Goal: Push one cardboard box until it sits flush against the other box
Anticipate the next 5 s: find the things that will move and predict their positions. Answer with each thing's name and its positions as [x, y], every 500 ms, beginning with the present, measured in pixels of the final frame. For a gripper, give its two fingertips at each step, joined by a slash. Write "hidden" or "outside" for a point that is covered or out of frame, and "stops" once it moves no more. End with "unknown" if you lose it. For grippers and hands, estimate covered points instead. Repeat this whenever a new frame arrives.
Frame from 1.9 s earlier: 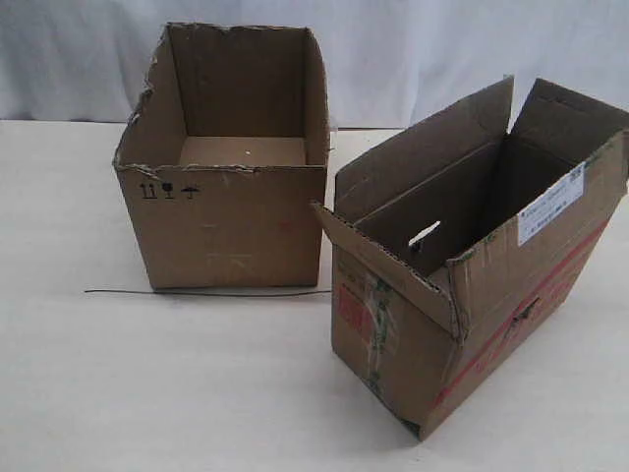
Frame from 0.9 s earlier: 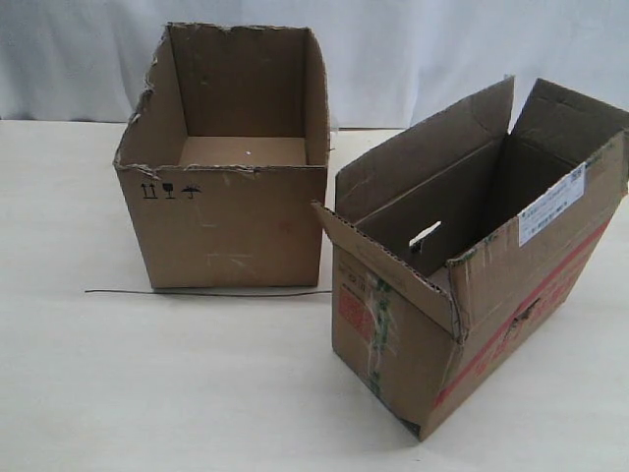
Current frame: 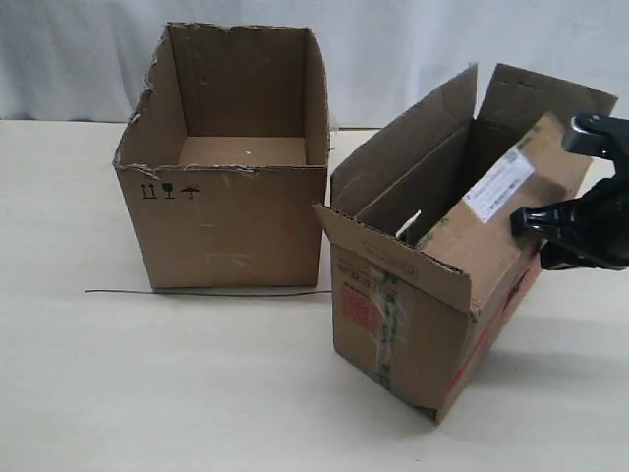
narrow cardboard box with green tape: [452, 239] [425, 192] [425, 191] [428, 186] [435, 177] [445, 173] [448, 173] [418, 171] [410, 167] [407, 164] [403, 165]
robot's right gripper: [547, 259]/[552, 260] [513, 192]/[518, 192] [560, 115]/[565, 116] [520, 245]/[525, 245] [443, 254]/[448, 254] [484, 221]/[490, 222] outside [485, 243]/[487, 246] [458, 212]/[460, 215] [430, 204]/[431, 206] [521, 174]/[524, 176]

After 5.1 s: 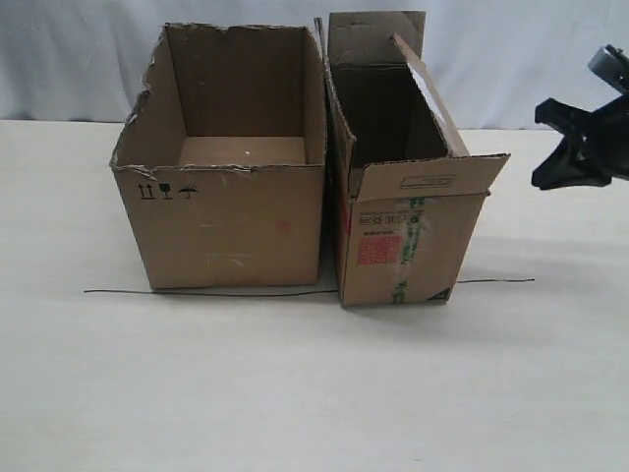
narrow cardboard box with green tape: [402, 165] [402, 165] [394, 163] [393, 163] [392, 163] [390, 164] [388, 165] [389, 162] [389, 159] stops
robot's right gripper: [536, 183]/[539, 185] [494, 241]/[497, 243] [462, 233]/[465, 235] [519, 221]/[523, 222] [465, 270]/[470, 271] [455, 239]/[459, 241] [435, 264]/[438, 265] [444, 243]/[448, 245] [448, 235]/[451, 237] [434, 239]/[437, 241] [422, 236]/[426, 238]

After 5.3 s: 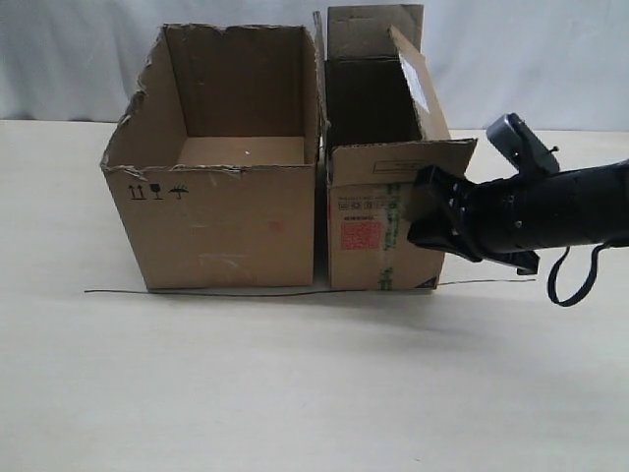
robot's right gripper: [415, 234]/[418, 236] [485, 245]/[489, 247] [506, 184]/[508, 187] [439, 195]/[441, 198] [421, 204]/[423, 206] [525, 140]/[528, 142] outside outside outside outside outside

